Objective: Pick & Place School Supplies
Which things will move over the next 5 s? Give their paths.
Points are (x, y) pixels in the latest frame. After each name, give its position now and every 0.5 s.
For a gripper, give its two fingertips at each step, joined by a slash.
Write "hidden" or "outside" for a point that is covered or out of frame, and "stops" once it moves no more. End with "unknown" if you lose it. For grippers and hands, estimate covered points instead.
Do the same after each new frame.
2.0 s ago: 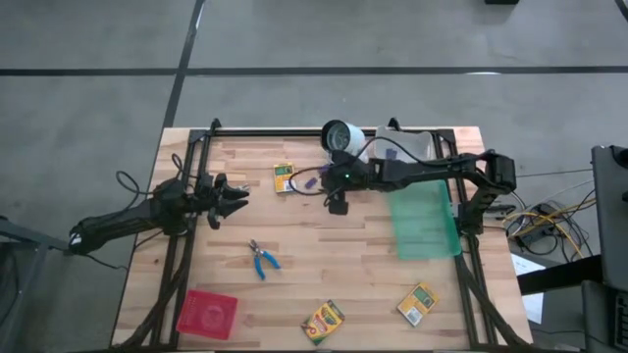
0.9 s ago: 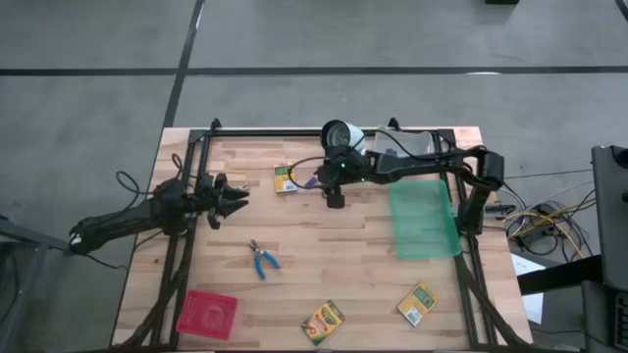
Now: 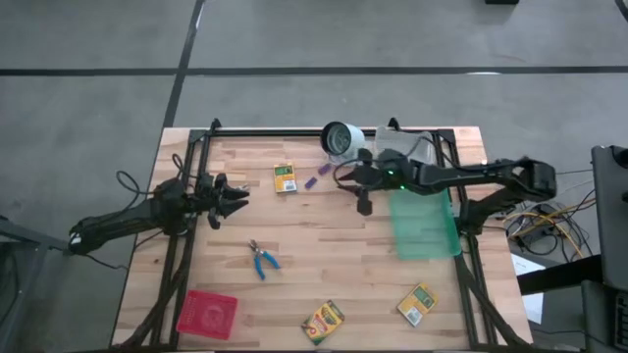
robot's left gripper: (250, 197)/(250, 204) (251, 197)/(250, 204) (251, 197)/(250, 204) (250, 193)/(250, 201) (247, 180)/(249, 188) (257, 181)/(260, 189) (276, 174)/(280, 183) (293, 170)/(297, 178) (300, 168)/(305, 176) stops

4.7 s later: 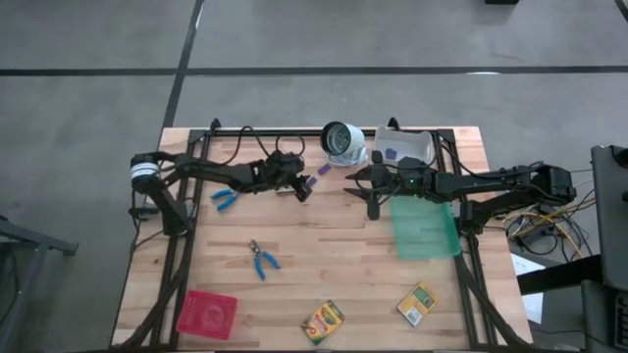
purple eraser: (311, 182) (311, 182) (311, 182) (312, 186) (315, 201) (319, 217) (321, 227) (321, 230) stops
robot's left gripper: (303, 169)/(309, 176) (307, 170)/(313, 177) (299, 164)/(305, 171) (302, 172)/(307, 179) (306, 184)/(310, 191) (312, 208)/(315, 216) (317, 222)/(320, 231) (305, 214)/(307, 224) (307, 232)/(308, 241) (311, 234)/(312, 243) (317, 232)/(318, 241)

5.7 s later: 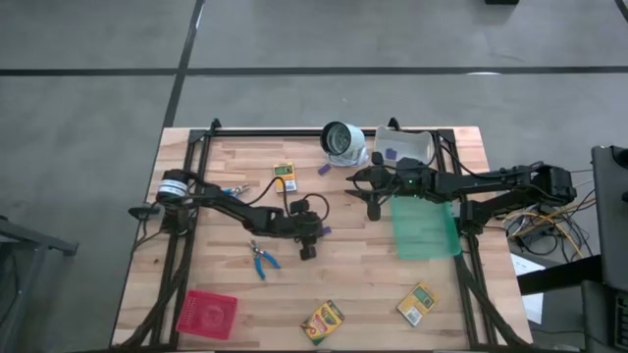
robot's left gripper: (319, 228)/(321, 235) (321, 228)/(322, 233) (328, 224)/(329, 229) (331, 220)/(331, 225) (332, 219)/(333, 227) (328, 211)/(329, 222) (305, 196)/(306, 207) (274, 193)/(277, 205) (259, 197)/(261, 208) (255, 200)/(256, 211) (255, 200)/(256, 211)
robot's right gripper: (344, 190)/(346, 180) (344, 190)/(346, 180) (344, 190)/(346, 180) (344, 190)/(346, 180) (344, 190)/(346, 180) (344, 191)/(346, 180) (345, 197)/(346, 186) (346, 209)/(346, 198) (337, 221)/(337, 211) (334, 228)/(335, 219) (325, 231)/(326, 222)

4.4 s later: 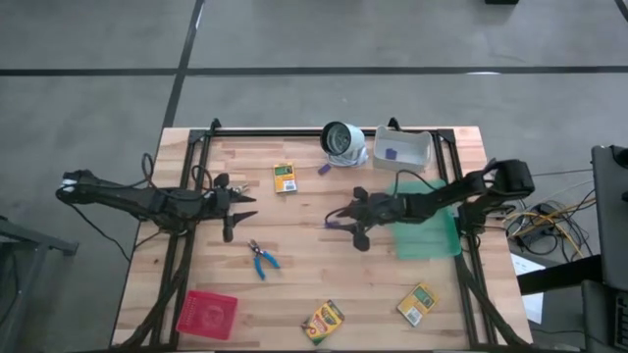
purple eraser: (332, 225) (332, 225) (332, 225) (332, 225) (332, 225) (332, 224) (338, 217) (359, 190) (380, 162) (397, 140) hidden
robot's right gripper: (335, 227)/(336, 217) (326, 231)/(327, 222) (330, 229)/(331, 219) (332, 232)/(333, 224) (333, 229)/(333, 225) (333, 227)/(333, 225) (333, 224)/(333, 221) (350, 191)/(351, 188) (387, 150)/(389, 149) (396, 137)/(399, 136) (398, 133)/(401, 132)

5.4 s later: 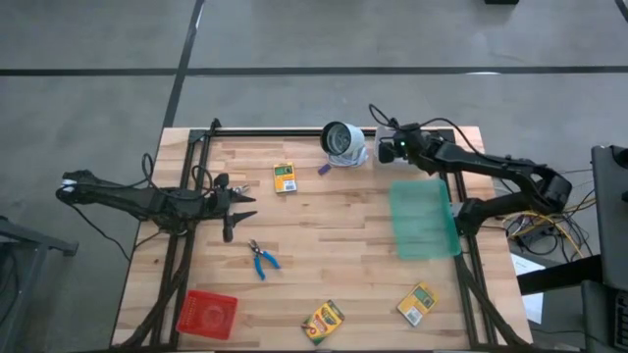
robot's left gripper: (255, 200)/(256, 211) (255, 200)/(256, 211) (255, 200)/(256, 211) (255, 200)/(256, 211) (255, 200)/(256, 211) (255, 200)/(256, 211) (260, 190)/(264, 200) (273, 177)/(278, 187) (297, 162)/(303, 170) (309, 165)/(314, 173) (319, 165)/(323, 172)
robot's right gripper: (397, 142)/(399, 142) (400, 149)/(402, 148) (400, 150)/(402, 149) (397, 150)/(404, 148) (396, 139)/(403, 137) (382, 145)/(387, 142) (363, 180)/(365, 175) (357, 181)/(358, 177) stops

